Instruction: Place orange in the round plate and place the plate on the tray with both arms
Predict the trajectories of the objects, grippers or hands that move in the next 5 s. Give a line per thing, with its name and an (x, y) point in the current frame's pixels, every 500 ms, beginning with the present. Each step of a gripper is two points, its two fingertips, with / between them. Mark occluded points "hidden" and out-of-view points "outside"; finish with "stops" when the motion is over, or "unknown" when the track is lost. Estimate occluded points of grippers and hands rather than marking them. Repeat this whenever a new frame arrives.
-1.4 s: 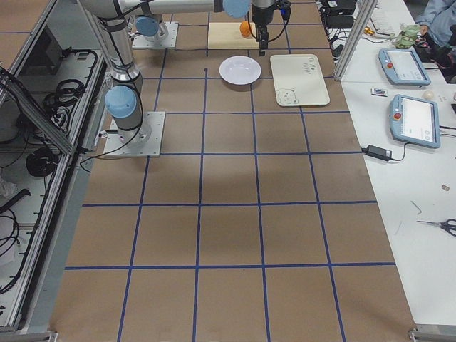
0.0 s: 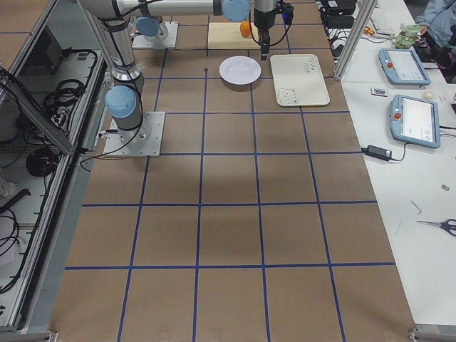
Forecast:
left gripper: outside outside outside outside outside (242, 15)/(250, 19) (243, 21)/(250, 25) (244, 23)/(251, 27) (246, 21)/(254, 26) (248, 20)/(256, 25) (246, 28)/(254, 33)

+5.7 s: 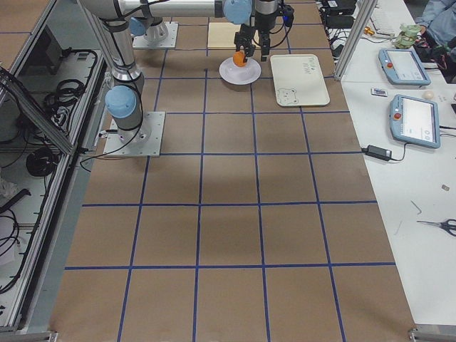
orange: (240, 59) (241, 67) (241, 72) hidden hidden hidden hidden hidden hidden hidden hidden
round white plate: (240, 70) (240, 70) (240, 70) (240, 70) (240, 70) (240, 70) (240, 70) (241, 69) (243, 64) (256, 64) (276, 66)
right gripper: (264, 61)/(264, 56) (263, 62)/(263, 57) (262, 65)/(262, 60) (257, 76)/(257, 71) (253, 84)/(253, 79) (248, 84)/(248, 79) (243, 84)/(243, 80) (241, 83)/(241, 79) (245, 78)/(245, 75) (259, 77)/(259, 74) (279, 79)/(279, 76)

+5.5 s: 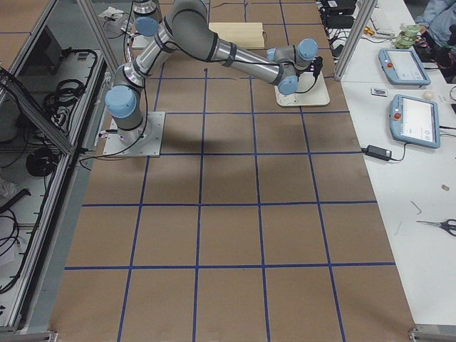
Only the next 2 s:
right gripper: (298, 81)/(298, 78) (300, 87)/(300, 81) (289, 80)/(289, 73) (269, 64)/(269, 58) (256, 53)/(256, 48)

